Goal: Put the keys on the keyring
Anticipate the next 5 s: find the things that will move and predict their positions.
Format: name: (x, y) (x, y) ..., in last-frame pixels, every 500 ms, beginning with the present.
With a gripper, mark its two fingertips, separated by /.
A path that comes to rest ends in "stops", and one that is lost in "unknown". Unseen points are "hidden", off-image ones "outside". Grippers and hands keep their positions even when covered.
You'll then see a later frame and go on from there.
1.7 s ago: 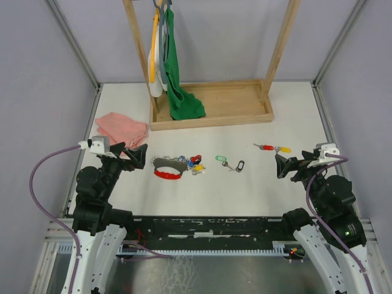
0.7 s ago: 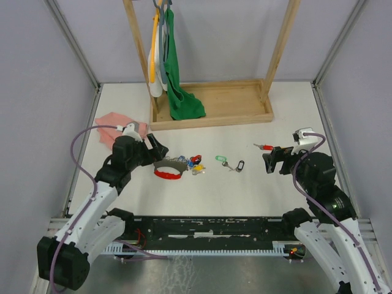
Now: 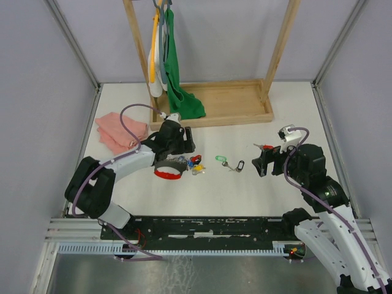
large keyring with red handle and tagged keys: (175, 167) (176, 175) (177, 182) (177, 180) (178, 177) (181, 175) (188, 173) (193, 171) stops
robot's left gripper: (177, 148)/(193, 146) (191, 162)/(205, 165) (184, 174)/(200, 176) (166, 175)/(183, 167) (167, 176)/(180, 169) (175, 169)/(181, 166) (183, 169)/(186, 168) (189, 165)/(191, 164) (184, 165)/(191, 163) (182, 170)/(189, 168) (184, 172)/(191, 170)
robot's right gripper: (253, 160)/(272, 153) (249, 162)/(267, 155) (244, 163)/(261, 156) (238, 169)/(254, 161) (238, 169)/(253, 161) (237, 169)/(252, 160) (226, 171)/(239, 162) (210, 168)/(222, 159) (204, 169)/(216, 163) (199, 170)/(205, 169) (198, 170)/(198, 170)

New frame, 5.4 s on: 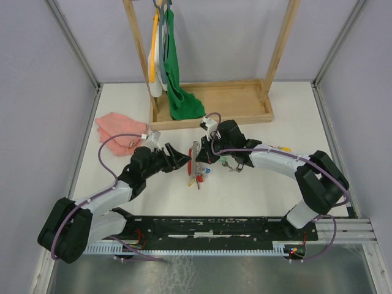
robot's left gripper: (181, 160)/(190, 158) (185, 163)/(192, 162) (191, 162)/(196, 162) (197, 162)/(201, 162) (199, 162)/(203, 163) (198, 161)/(201, 164) (196, 164)/(201, 169) (197, 167)/(199, 169) (193, 166)/(194, 168) (190, 162)/(192, 164) (191, 160)/(193, 162)

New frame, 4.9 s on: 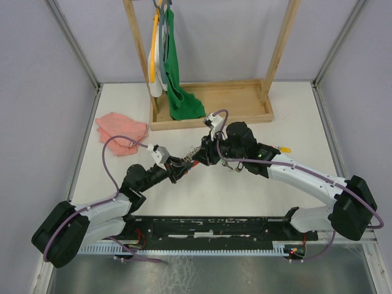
large keyring with red handle and tagged keys: (192, 160) (190, 160) (190, 160) (191, 161) (193, 164) (198, 171) (198, 178) (199, 179) (201, 180) stops
robot's left gripper: (191, 160)/(193, 163) (191, 160)/(193, 162) (191, 160)/(192, 162) (191, 160)/(192, 163) (190, 159)/(194, 166) (184, 159)/(192, 167) (184, 164)/(191, 170) (188, 165)/(195, 171) (193, 167)/(199, 175) (200, 168)/(203, 178) (204, 173)/(204, 177)
robot's right gripper: (193, 157)/(196, 153) (189, 154)/(192, 152) (188, 154)/(189, 153) (188, 154)/(188, 154) (190, 155)/(190, 155) (197, 158)/(197, 158) (202, 172)/(202, 172) (204, 172)/(204, 172) (206, 173)/(206, 173) stops

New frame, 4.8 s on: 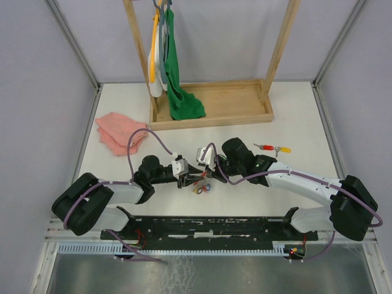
large keyring with red handle and tagged keys: (203, 181) (202, 182) (203, 181) (203, 180) (201, 175) stops
robot's left gripper: (203, 173)/(204, 178) (206, 175)/(206, 178) (207, 179)/(207, 179) (204, 177)/(204, 177) (199, 171)/(199, 171) stops
robot's right gripper: (207, 176)/(207, 176) (207, 177)/(207, 177) (207, 177)/(207, 177) (203, 174)/(206, 163) (205, 172)/(208, 161) (203, 179)/(203, 170) (203, 183)/(203, 178) (202, 192)/(201, 186) (207, 177)/(207, 171) (204, 164)/(204, 161) (202, 171)/(202, 167)

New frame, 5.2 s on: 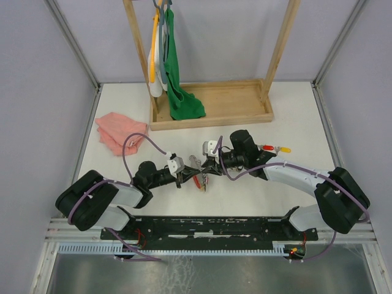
large keyring with red handle and tagged keys: (200, 173) (199, 172) (195, 165) (193, 160) (192, 162) (193, 167) (206, 177) stops
robot's left gripper: (200, 171)/(200, 171) (200, 173)/(200, 173) (191, 164)/(193, 168) (186, 154)/(189, 159) (184, 152)/(187, 156) (187, 155)/(189, 160) (195, 169)/(197, 173) (200, 170)/(202, 175) (201, 172)/(203, 176) (203, 174)/(204, 175) (204, 174)/(204, 174)
robot's right gripper: (202, 172)/(202, 167) (201, 172)/(201, 172) (197, 164)/(197, 164) (195, 152)/(195, 152) (193, 155)/(193, 155) (192, 160)/(192, 160) (204, 172)/(204, 172) (208, 175)/(208, 175) (206, 175)/(206, 175) stops

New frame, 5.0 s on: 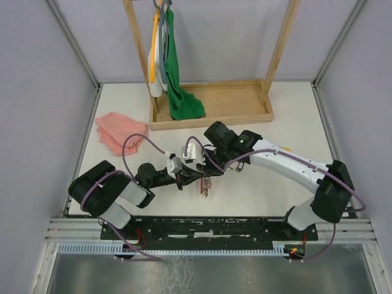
robot's right gripper: (205, 176)/(205, 173) (208, 170)/(209, 164) (204, 176)/(204, 167) (210, 162)/(211, 156) (206, 168)/(207, 163) (204, 170)/(204, 166) (204, 170)/(204, 168) (203, 171)/(203, 171) (202, 171)/(202, 171) (205, 172)/(205, 172) (205, 173)/(205, 173)

